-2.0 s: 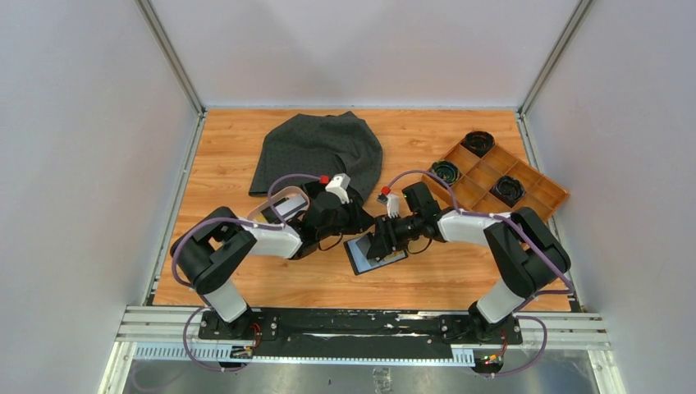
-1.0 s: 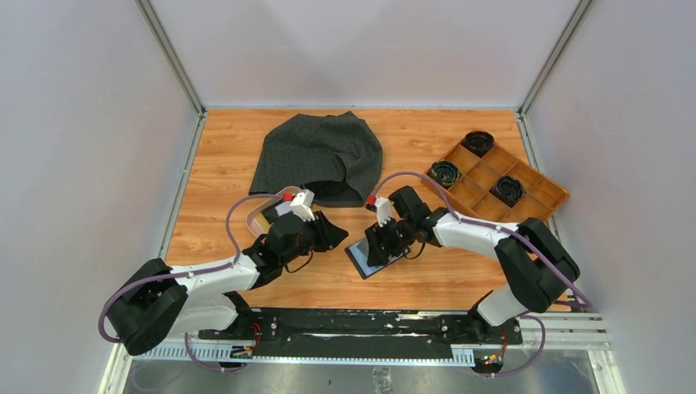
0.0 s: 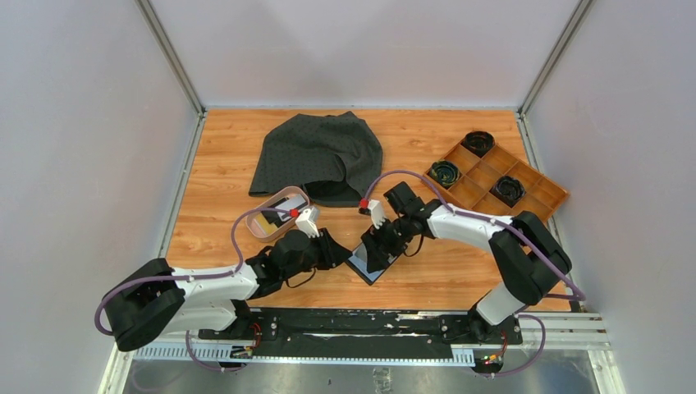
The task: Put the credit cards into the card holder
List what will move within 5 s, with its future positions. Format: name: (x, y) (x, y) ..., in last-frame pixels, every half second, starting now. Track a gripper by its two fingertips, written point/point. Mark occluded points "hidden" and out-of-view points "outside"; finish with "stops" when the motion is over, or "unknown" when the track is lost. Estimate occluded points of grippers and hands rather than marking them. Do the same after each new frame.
robot's left gripper: (347, 252)/(351, 252) (348, 252)/(351, 252) (347, 255)/(351, 255) (352, 272)/(354, 272) (353, 286)/(354, 286) (357, 284)/(359, 284) (351, 260)/(353, 260) (343, 247)/(346, 247) (319, 225)/(337, 231) (321, 244)/(337, 246) (330, 250)/(345, 250)
robot's right gripper: (368, 270)/(379, 256) (370, 268)/(380, 255) (368, 283)/(375, 264) (368, 274)/(376, 259) (370, 274)/(377, 262) (372, 276)/(378, 264) (374, 273)/(382, 260) (382, 255)/(386, 236) (390, 260)/(382, 233) (395, 268)/(386, 243) (397, 265)/(390, 241)

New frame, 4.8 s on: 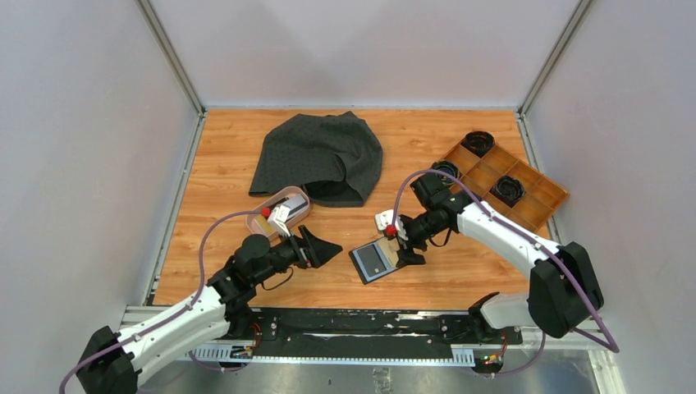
robot's left gripper: (326, 247)/(341, 247) (334, 254)/(350, 255) (337, 257)/(353, 257) (338, 257)/(353, 258) (339, 258)/(355, 259) (340, 259)/(355, 260) (341, 260)/(357, 261) (344, 262)/(360, 263) (347, 263)/(363, 265) (351, 265)/(368, 267) (353, 265)/(369, 267)

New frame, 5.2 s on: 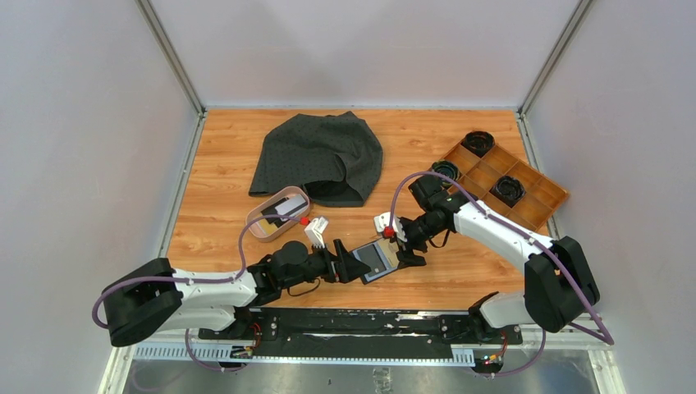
robot's left gripper: (354, 266)/(370, 267) (354, 266)/(370, 267) (354, 267)/(370, 267) (359, 268)/(371, 266) (366, 269)/(372, 267) (363, 270)/(370, 266) (366, 269)/(372, 265) (375, 262)/(380, 258) (385, 257)/(390, 255) (391, 256)/(397, 253) (394, 251)/(401, 250)
robot's right gripper: (398, 267)/(391, 243) (398, 268)/(391, 244) (398, 270)/(391, 246) (392, 273)/(384, 251) (388, 268)/(383, 251) (388, 268)/(384, 252) (388, 269)/(384, 253) (387, 259)/(386, 243) (386, 249)/(386, 246) (389, 246)/(390, 244) (400, 228)/(402, 223)

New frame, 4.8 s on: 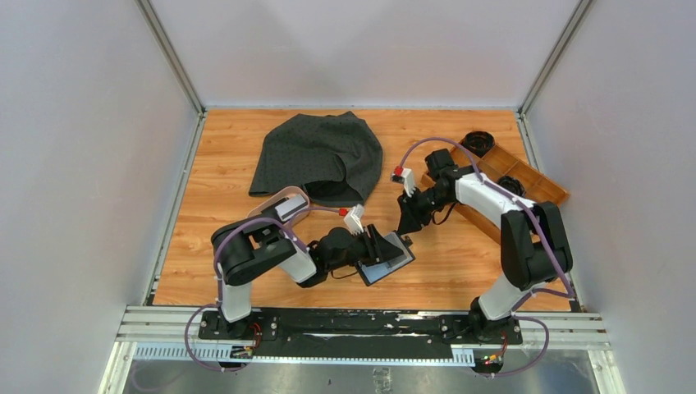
robot's left gripper: (396, 252)/(402, 250) (384, 240)/(392, 240) (321, 221)/(346, 231) (290, 208)/(322, 219) (289, 184)/(320, 193) (293, 181)/(321, 191) (278, 187)/(296, 192) (273, 218)/(290, 215) (266, 211)/(285, 203) (265, 224)/(284, 213) (273, 216)/(286, 206)
robot's right gripper: (398, 233)/(400, 229) (400, 225)/(402, 219) (403, 220)/(405, 200) (402, 236)/(402, 214) stops

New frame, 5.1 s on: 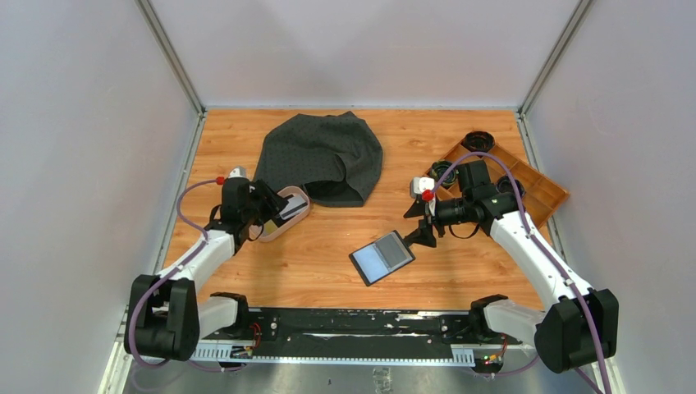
robot's left gripper: (274, 210)/(286, 200) (276, 213)/(288, 203) (271, 216)/(285, 206) (267, 211)/(284, 201) (269, 216)/(282, 208) (273, 215)/(283, 209) (275, 210)/(282, 205) (282, 205)/(287, 200) (290, 195)/(293, 193) (300, 200)/(302, 196) (300, 199)/(301, 198)

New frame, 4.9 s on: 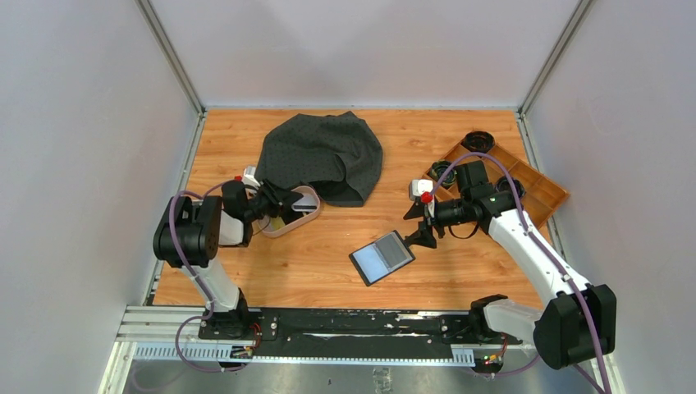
white credit card: (302, 202) (304, 204) (305, 204) (306, 204) (306, 204) (306, 204) (304, 204) (297, 204) (288, 204) (280, 203) (270, 197)
robot's left gripper: (299, 199)/(302, 195) (294, 196)/(296, 194) (295, 210)/(299, 205) (300, 205)/(305, 199) (310, 203)/(314, 198) (304, 202)/(307, 197) (296, 202)/(299, 197) (291, 201)/(294, 197) (286, 204)/(288, 201) (282, 202)/(282, 202) (266, 196)/(266, 196)

